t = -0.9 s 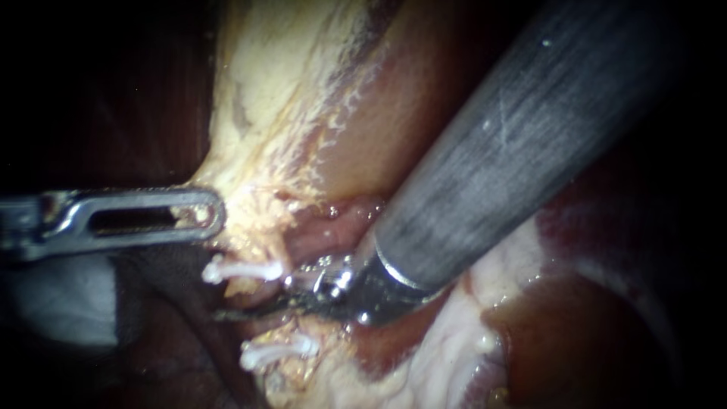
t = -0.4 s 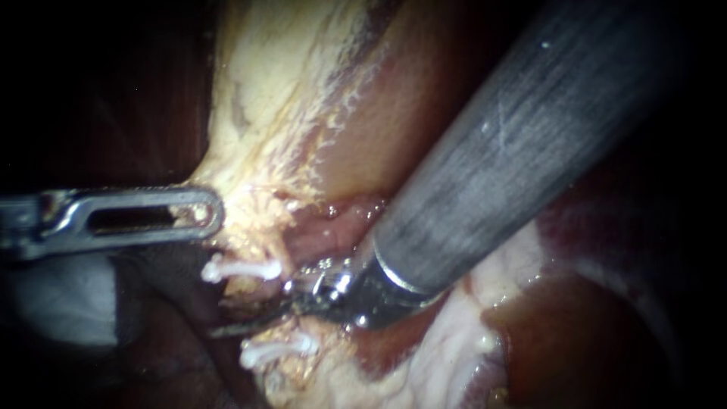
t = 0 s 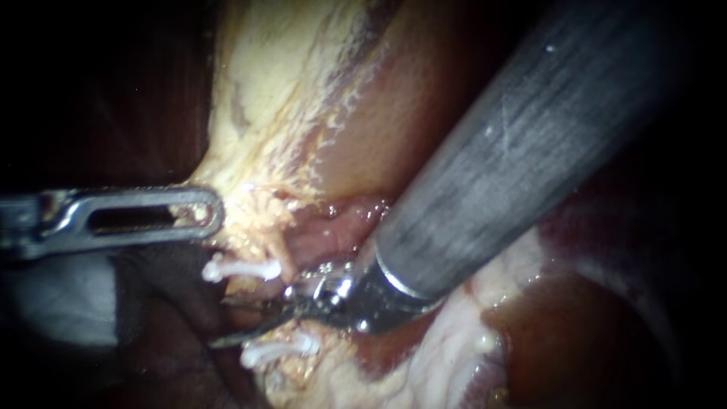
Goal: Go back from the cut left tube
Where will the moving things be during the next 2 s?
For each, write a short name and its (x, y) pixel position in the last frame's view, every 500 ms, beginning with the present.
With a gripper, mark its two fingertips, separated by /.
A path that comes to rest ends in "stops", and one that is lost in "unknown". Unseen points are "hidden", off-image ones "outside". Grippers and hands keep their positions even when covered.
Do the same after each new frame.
pale yellow gallbladder with clipped duct: (278, 119) (278, 119) (278, 119) (286, 119) (310, 121)
left gripper: (224, 214)/(219, 206) (223, 211)/(218, 203) (223, 211)/(218, 203) (235, 217)/(229, 208) (271, 222)/(265, 210)
right gripper: (223, 300)/(210, 344) (247, 331)/(267, 386) (363, 281)/(383, 350) (431, 239)/(451, 314) (455, 215)/(475, 293)

